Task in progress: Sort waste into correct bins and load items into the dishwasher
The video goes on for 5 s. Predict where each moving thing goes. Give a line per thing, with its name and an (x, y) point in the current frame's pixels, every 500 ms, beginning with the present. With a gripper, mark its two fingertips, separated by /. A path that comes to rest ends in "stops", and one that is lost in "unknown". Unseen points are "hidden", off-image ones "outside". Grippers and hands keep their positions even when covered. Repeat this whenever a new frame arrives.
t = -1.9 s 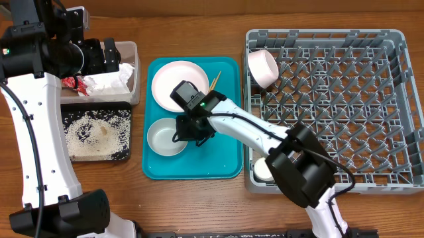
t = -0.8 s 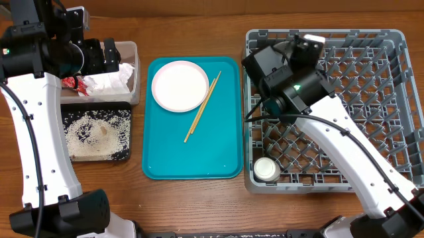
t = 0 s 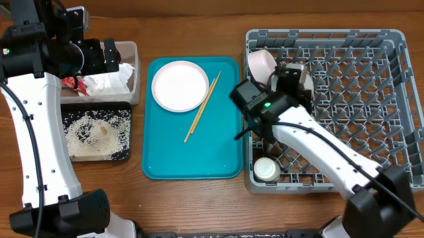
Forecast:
grey-white bowl: (297, 87) (285, 95) (272, 104) (265, 116) (264, 122) stops
robot's right gripper: (310, 95)/(310, 95) (297, 100)/(298, 100) (274, 114)/(291, 111) (226, 90)/(262, 91) (193, 70)/(215, 73) (198, 81)/(210, 83) (198, 88)/(209, 90) (200, 77)/(216, 79) (208, 76)/(220, 78) (208, 81)/(210, 82) (206, 87)/(206, 87)

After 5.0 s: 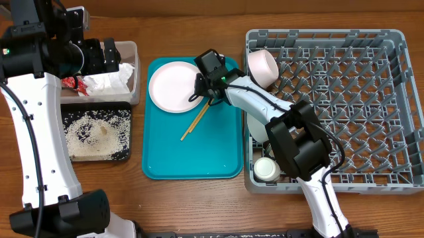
pink plate: (177, 87) (184, 85) (210, 56) (253, 44) (312, 26) (327, 30) (309, 52) (301, 57) stops
robot's right gripper: (206, 87)/(206, 87) (212, 89)/(212, 89) (244, 55)/(244, 55) (281, 53)/(281, 53) (344, 38)/(344, 38) (345, 42)/(345, 42) (317, 51)/(333, 52) (291, 42)/(327, 46) (222, 32)/(253, 45) (191, 75)/(217, 82) (204, 97)/(218, 102)

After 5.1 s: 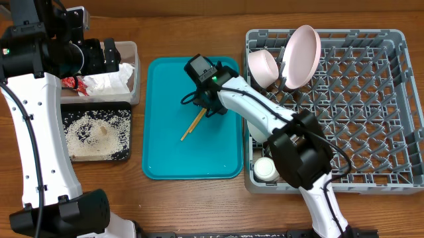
wooden chopstick: (210, 104) (214, 106) (218, 109) stops
wooden chopstick: (201, 111) (205, 113) (209, 115) stops
robot's right gripper: (205, 100)/(219, 106) (213, 104)/(224, 109) (216, 103)/(222, 106) (215, 104)/(221, 107) (216, 106)/(222, 108) (214, 108)/(222, 111) (218, 106)/(226, 109) (218, 104)/(227, 107) (219, 105)/(228, 108) (221, 101)/(231, 105) (220, 108)/(228, 111)

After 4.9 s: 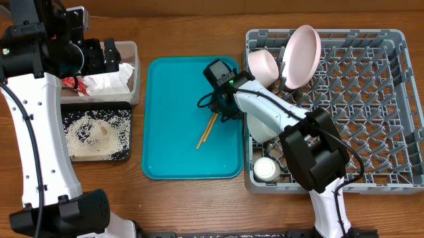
wooden chopstick: (218, 110) (218, 110) (216, 111) (216, 111) (215, 112) (227, 100) (287, 91) (287, 131) stops
robot's right gripper: (221, 108)/(229, 111) (214, 108)/(221, 111) (215, 109)/(216, 110) (217, 112)/(218, 112) (214, 110)/(215, 110) (216, 89)/(216, 89) (291, 85)/(291, 85) (291, 108)/(305, 105) (222, 60)/(252, 61) (200, 103)/(219, 105) (207, 114)/(215, 115)

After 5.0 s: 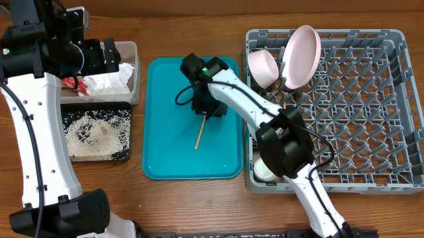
wooden chopstick: (205, 115) (218, 109) (259, 84) (281, 113) (296, 132) stops
robot's right gripper: (207, 114)/(215, 115) (215, 112)/(215, 112) (267, 65)/(268, 65) (294, 110)/(306, 109) (291, 99)/(307, 99) (286, 80)/(329, 82) (332, 80)/(381, 83) (314, 98)/(354, 95) (299, 133)/(331, 127) (297, 137)/(329, 132) (297, 137)/(329, 132)

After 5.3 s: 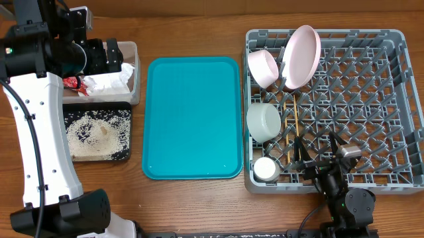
robot's left gripper: (85, 65)/(122, 60) (85, 64)/(123, 59) (90, 67)/(138, 71) (98, 74)/(143, 81) (125, 123)/(161, 131) (123, 138)/(159, 143) stops

